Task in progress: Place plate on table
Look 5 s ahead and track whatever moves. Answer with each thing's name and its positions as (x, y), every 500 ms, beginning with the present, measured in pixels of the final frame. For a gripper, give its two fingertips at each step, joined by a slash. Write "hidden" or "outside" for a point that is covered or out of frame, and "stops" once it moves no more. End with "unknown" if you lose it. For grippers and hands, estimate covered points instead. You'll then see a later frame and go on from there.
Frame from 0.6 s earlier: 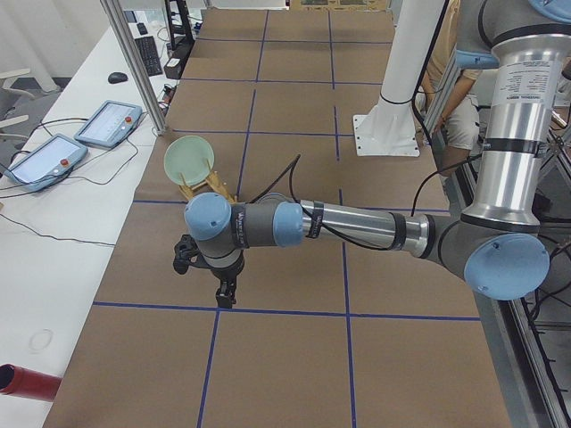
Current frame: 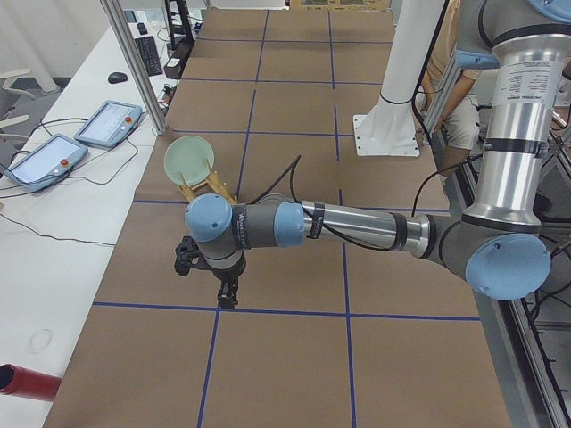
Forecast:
pale green plate: (188, 160) (188, 160) (188, 160) (188, 160) (188, 160) (188, 160) (188, 160) (188, 155) (186, 142) (185, 129) (195, 122)
robot's left gripper: (233, 303)/(240, 270) (234, 302)/(241, 269) (224, 264)/(228, 231) (207, 215)/(202, 186) (189, 179)/(177, 154) (179, 166)/(165, 143) (180, 157)/(165, 134) (182, 153)/(168, 131) (177, 144)/(173, 137) (172, 116)/(171, 115) (188, 89)/(188, 89)

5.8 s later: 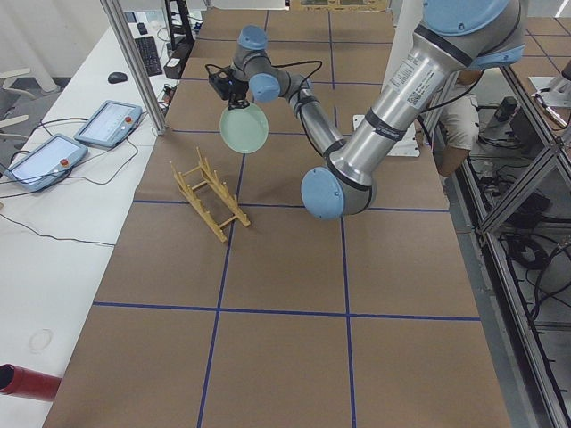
pale green plate: (244, 128) (264, 141) (284, 154) (300, 164) stops
robot's left gripper: (258, 123)/(258, 123) (284, 144)/(284, 144) (289, 151)/(288, 150) (265, 137)/(261, 129) (213, 148)/(215, 131) (212, 239)/(223, 212) (267, 316)/(274, 280) (263, 316)/(268, 282) (252, 311)/(257, 278) stops

